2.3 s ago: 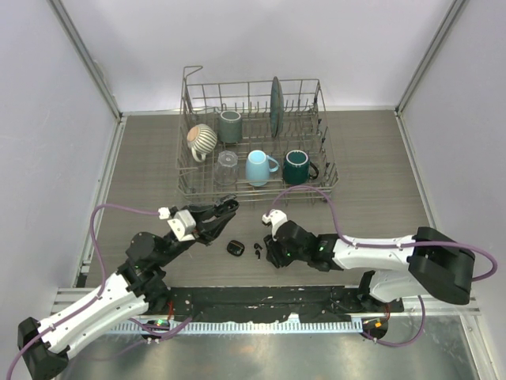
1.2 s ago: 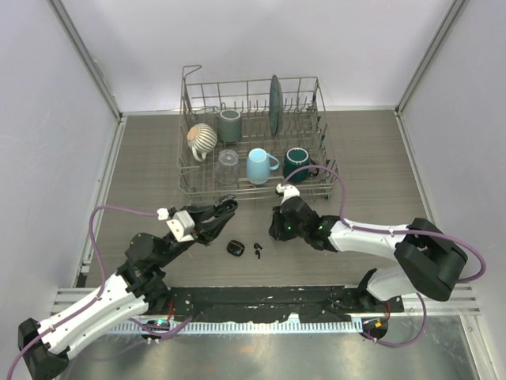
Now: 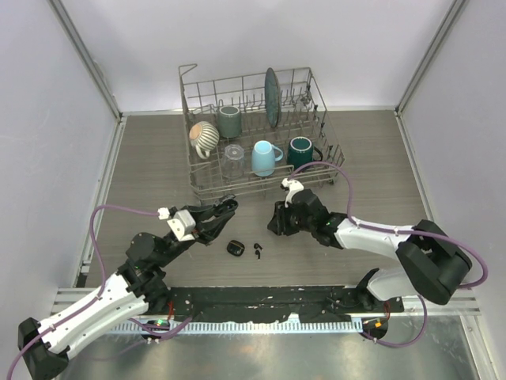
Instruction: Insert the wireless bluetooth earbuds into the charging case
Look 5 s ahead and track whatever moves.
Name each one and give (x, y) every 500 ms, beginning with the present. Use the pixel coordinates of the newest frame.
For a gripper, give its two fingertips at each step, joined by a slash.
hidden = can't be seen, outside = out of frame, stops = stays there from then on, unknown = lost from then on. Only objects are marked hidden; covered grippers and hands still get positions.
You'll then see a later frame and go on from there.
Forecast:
oval black charging case: (227, 205) (225, 205) (225, 205) (225, 205) (225, 205) (225, 205) (225, 205) (228, 209) (237, 220) (243, 225) (247, 228)
small black earbud: hidden hidden hidden hidden hidden hidden hidden (273, 215) (263, 206) (259, 230) (259, 230)
robot's left gripper: (229, 204)/(234, 211) (228, 204)/(233, 211) (228, 204)/(233, 211) (228, 204)/(233, 211) (228, 204)/(233, 211) (228, 204)/(233, 211) (227, 204)/(233, 211) (227, 205)/(232, 211) (242, 222)/(244, 230) (248, 225)/(250, 234) (250, 228)/(252, 237)
robot's right gripper: (269, 226)/(276, 224) (269, 229)/(276, 227) (266, 227)/(273, 225) (266, 224)/(273, 222) (270, 222)/(277, 219) (275, 224)/(280, 222) (276, 223)/(279, 222) (278, 215)/(278, 215) (267, 205)/(268, 204) (263, 229)/(263, 228) (262, 229)/(262, 228)

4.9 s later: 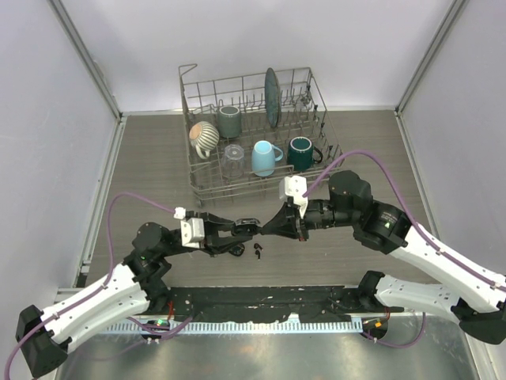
oval black charging case: (247, 227) (249, 230) (248, 230) (247, 227) (246, 223) (245, 220) (245, 217) (243, 215) (239, 214) (228, 213) (229, 213)
small black earbud: (259, 230) (255, 230) (253, 230) (251, 228) (250, 226) hidden hidden hidden hidden hidden hidden
robot's left gripper: (250, 227)/(251, 236) (253, 231)/(254, 240) (253, 230)/(254, 240) (251, 228)/(252, 237) (250, 225)/(252, 234) (248, 220)/(250, 229) (247, 216)/(249, 224) (246, 213)/(249, 221) (242, 211)/(246, 218) (230, 210)/(235, 217) (230, 211)/(235, 218)
robot's right gripper: (262, 229)/(262, 229) (259, 229)/(259, 229) (258, 230)/(258, 230) (256, 229)/(256, 227) (257, 228)/(258, 222) (262, 227)/(266, 208) (259, 195)/(273, 181) (250, 209)/(262, 196) (274, 172)/(295, 169) (284, 140)/(309, 141) (284, 165)/(308, 164)

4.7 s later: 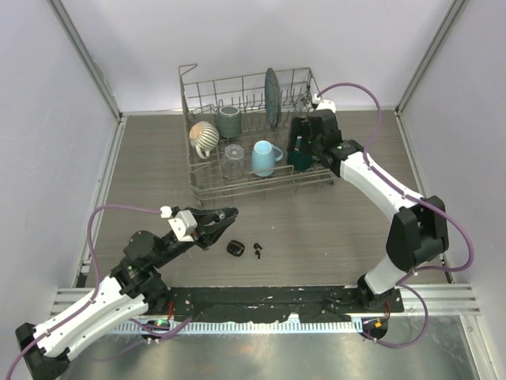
oval black charging case: (228, 214) (229, 213) (231, 213) (250, 223) (255, 223) (227, 212) (214, 207) (211, 206) (207, 206) (204, 207) (209, 208)
wire dish rack: (261, 135) (261, 136) (260, 138) (268, 148) (270, 150) (269, 149) (268, 147) (267, 145) (265, 141) (264, 137) (263, 136)
striped mug: (204, 138) (204, 139) (204, 139) (211, 152) (212, 154) (212, 153) (210, 151) (209, 149) (208, 144) (207, 140) (207, 139)
grey-green mug: (229, 121) (230, 122) (231, 123) (238, 135) (239, 136) (238, 136) (237, 134) (235, 131) (234, 127) (232, 123) (232, 122)
clear glass: (233, 161) (232, 163) (231, 165) (241, 178) (242, 180) (241, 179) (240, 177) (239, 174) (238, 169) (237, 164) (236, 162)
light blue mug: (265, 158) (264, 161) (263, 163) (275, 175) (275, 177) (275, 176) (273, 174) (272, 171) (270, 166) (268, 161) (268, 159)
dark green mug: (302, 154) (301, 157) (300, 160) (311, 170) (312, 172) (312, 171) (311, 170) (310, 167) (308, 161) (306, 156) (305, 155)
teal plate: (272, 97) (273, 99) (274, 101) (282, 111) (283, 113) (283, 113) (281, 111) (280, 108) (278, 104) (276, 99) (276, 98)
robot's left gripper: (230, 210)/(234, 218) (232, 211)/(236, 217) (233, 210)/(237, 217) (255, 221)/(258, 228) (262, 223)/(264, 230) (230, 210)/(234, 217) (215, 204)/(220, 210) (214, 203)/(219, 209) (210, 203)/(216, 209) (207, 204)/(213, 210) (205, 205)/(210, 212)
robot's right gripper: (289, 143)/(314, 145) (281, 168)/(305, 165) (279, 175)/(304, 171) (299, 153)/(326, 152) (292, 191)/(314, 186) (273, 224)/(292, 221) (249, 218)/(272, 213) (231, 217)/(254, 210) (211, 215)/(235, 207) (195, 210)/(219, 201) (221, 219)/(243, 208)

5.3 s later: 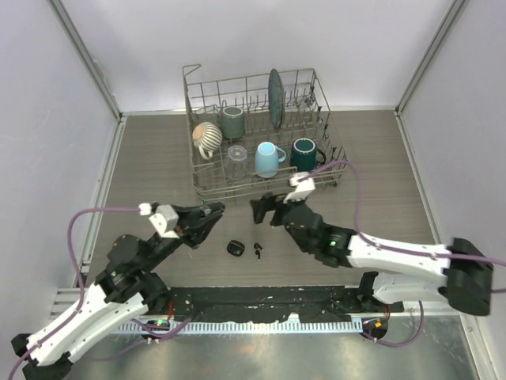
oval black charging case: (213, 208) (272, 235) (309, 254) (310, 250) (310, 248) (308, 247) (305, 246) (305, 246) (305, 246) hidden hidden
robot's left gripper: (216, 206)/(222, 213) (272, 233)/(275, 239) (312, 254)/(314, 258) (314, 250)/(318, 254) (311, 245)/(319, 252) (303, 237)/(321, 251) (303, 209)/(321, 233) (257, 163)/(286, 181) (199, 201)/(227, 204) (185, 221)/(212, 216) (177, 230)/(201, 222)
robot's right gripper: (252, 200)/(279, 196) (320, 185)/(349, 193) (329, 187)/(358, 196) (334, 186)/(363, 195) (336, 185)/(366, 194) (339, 184)/(368, 194) (343, 182)/(373, 191) (285, 190)/(317, 183) (274, 223)/(296, 210) (250, 253)/(267, 234) (238, 255)/(252, 239)

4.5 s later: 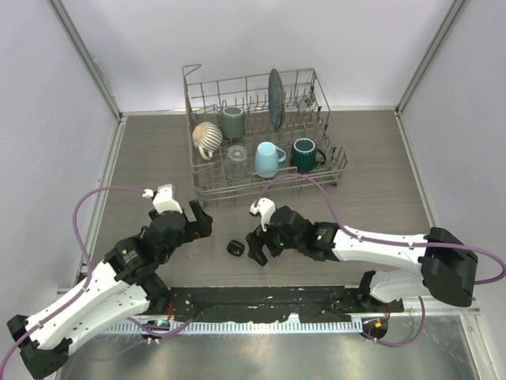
squarish black charging case: (236, 248) (236, 248) (236, 248) (236, 248) (238, 246) (240, 228) (256, 226) (259, 223) (260, 224) (261, 223) (234, 204)
robot's left gripper: (184, 223)/(210, 217) (176, 231)/(201, 222) (177, 232)/(202, 223) (176, 231)/(201, 223) (181, 229)/(205, 223) (198, 221)/(219, 218) (241, 215)/(261, 217) (250, 221)/(263, 226) (257, 226)/(262, 229) (258, 225)/(261, 227) (231, 205)/(236, 208)
robot's right gripper: (250, 254)/(266, 235) (237, 256)/(251, 239) (230, 257)/(241, 242) (231, 257)/(241, 243) (235, 255)/(243, 243) (238, 236)/(246, 222) (251, 233)/(259, 218) (255, 232)/(263, 218) (256, 233)/(264, 218) (257, 232)/(265, 217) (254, 219)/(272, 206)

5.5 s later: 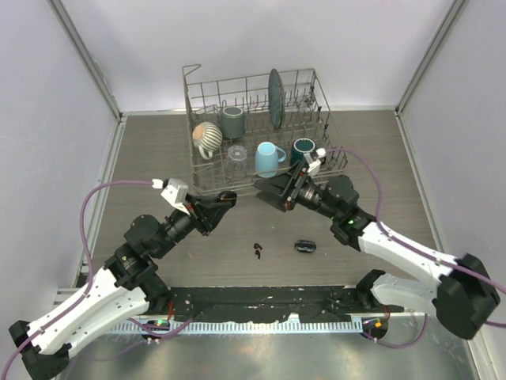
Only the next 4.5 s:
squarish black charging case: (228, 197) (233, 192) (238, 193) (240, 194) (240, 192) (240, 191) (240, 191) (238, 196) (235, 198) (227, 199)
robot's left gripper: (225, 199)/(230, 203) (231, 194)/(235, 198) (236, 195)/(240, 200) (237, 194)/(241, 200) (238, 192)/(242, 198) (239, 192)/(243, 198) (239, 192)/(243, 197) (242, 193)/(248, 201) (243, 195)/(247, 201) (234, 198)/(238, 204)
robot's right gripper: (255, 184)/(258, 193) (255, 187)/(254, 199) (253, 185)/(253, 199) (245, 184)/(245, 200) (242, 185)/(241, 198) (242, 186)/(241, 197) (241, 185)/(241, 196) (240, 189)/(239, 200) (239, 189)/(239, 201) (250, 184)/(259, 189)

